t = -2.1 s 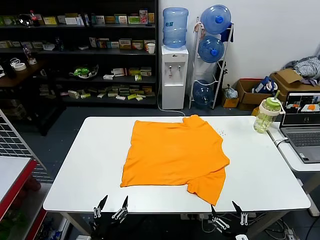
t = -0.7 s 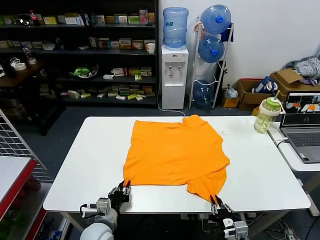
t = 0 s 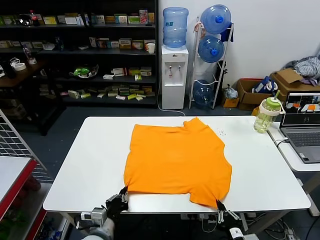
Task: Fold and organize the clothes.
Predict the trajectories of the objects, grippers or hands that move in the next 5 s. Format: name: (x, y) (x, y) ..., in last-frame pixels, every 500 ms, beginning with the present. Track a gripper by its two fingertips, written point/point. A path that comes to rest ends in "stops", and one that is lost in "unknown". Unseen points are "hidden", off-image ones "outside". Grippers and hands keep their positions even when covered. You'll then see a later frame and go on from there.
orange T-shirt: (178, 161) (178, 168) (179, 159) (178, 157) (178, 156) (178, 156) (178, 156) (178, 156) (177, 158) (173, 166) (173, 176)
robot's left gripper: (126, 185)/(127, 185) (122, 195)/(123, 195) (125, 169)/(126, 170) (129, 156)/(130, 156) (124, 153)/(130, 153) (115, 166)/(131, 168) (116, 170)/(134, 171) (122, 169)/(131, 169) (126, 169)/(127, 169) (117, 174)/(118, 174) (114, 187)/(118, 187)
robot's right gripper: (220, 204)/(219, 204) (226, 197)/(224, 197) (228, 167)/(227, 167) (223, 155)/(222, 156) (223, 151)/(216, 152) (234, 172)/(216, 175) (231, 181)/(218, 184) (227, 183)/(224, 183) (229, 181)/(228, 181) (235, 192)/(234, 192) (240, 201)/(233, 202)

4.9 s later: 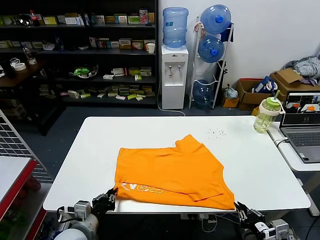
orange T-shirt: (173, 175) (173, 176) (173, 176) (173, 176) (173, 176) (173, 176) (173, 175) (173, 175) (172, 180) (173, 184) (173, 184)
robot's left gripper: (114, 187)/(117, 187) (106, 173)/(120, 174) (110, 149)/(127, 148) (113, 148)/(128, 147) (115, 148)/(131, 148) (120, 148)/(128, 148) (123, 147)/(124, 147) (119, 147)/(120, 147) (121, 154)/(122, 155) (120, 163)/(123, 163) (114, 171)/(128, 174)
robot's right gripper: (239, 202)/(234, 203) (241, 173)/(224, 176) (215, 137)/(199, 138) (202, 136)/(187, 137) (200, 141)/(187, 143) (193, 143)/(189, 143) (193, 137)/(191, 137) (202, 144)/(201, 144) (210, 159)/(208, 160) (214, 171)/(209, 171) (225, 176)/(209, 178)

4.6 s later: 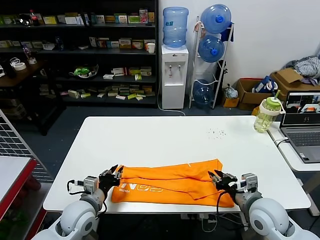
orange T-shirt: (173, 184) (173, 184) (173, 184) (173, 184) (164, 183) (134, 180) (116, 178) (127, 178) (133, 178) stops
robot's left gripper: (118, 164)/(124, 165) (113, 172)/(129, 175) (112, 176)/(127, 177) (118, 177)/(123, 177) (117, 172)/(118, 172) (85, 167)/(86, 167) (63, 162)/(65, 162) (108, 165)/(110, 166) (138, 168)/(139, 168) (144, 165)/(148, 165) (132, 165)/(147, 165)
robot's right gripper: (216, 172)/(209, 173) (228, 177)/(210, 180) (232, 182)/(213, 185) (233, 184)/(213, 187) (230, 182)/(211, 185) (227, 178)/(208, 181) (227, 179)/(208, 181) (231, 184)/(212, 185) (232, 188)/(212, 189) (231, 188)/(211, 189) (229, 186)/(210, 188)

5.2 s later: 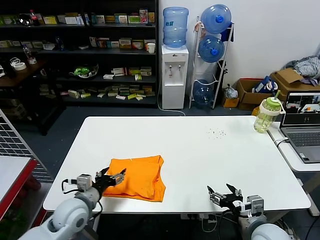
orange T-shirt: (134, 179) (134, 179) (134, 179) (134, 179) (135, 179) (125, 176) (99, 172) (84, 170) (107, 171) (154, 169) (176, 166)
robot's left gripper: (114, 167)/(131, 168) (98, 171)/(114, 174) (100, 170)/(115, 172) (108, 172)/(117, 173) (114, 172)/(115, 172) (109, 167)/(110, 167) (85, 158)/(86, 158) (61, 152)/(63, 152) (104, 161)/(105, 162) (178, 156)/(179, 156) (201, 154)/(202, 154)
robot's right gripper: (228, 185)/(208, 187) (229, 186)/(209, 188) (229, 187)/(210, 189) (229, 187)/(210, 188) (229, 187)/(209, 189) (227, 183)/(207, 185) (220, 176)/(201, 180) (219, 176)/(200, 179) (228, 183)/(208, 186) (246, 194)/(224, 194) (249, 196)/(228, 196)

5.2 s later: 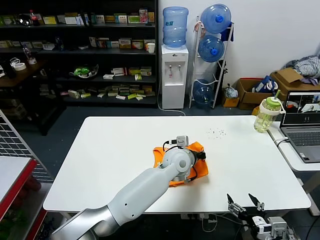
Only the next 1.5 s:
robot's left gripper: (203, 153)/(204, 153) (197, 145)/(206, 144) (139, 143)/(156, 144) (102, 155)/(123, 158)
robot's right gripper: (250, 196)/(228, 195) (250, 182)/(229, 183) (253, 170)/(231, 172) (259, 173)/(236, 175)

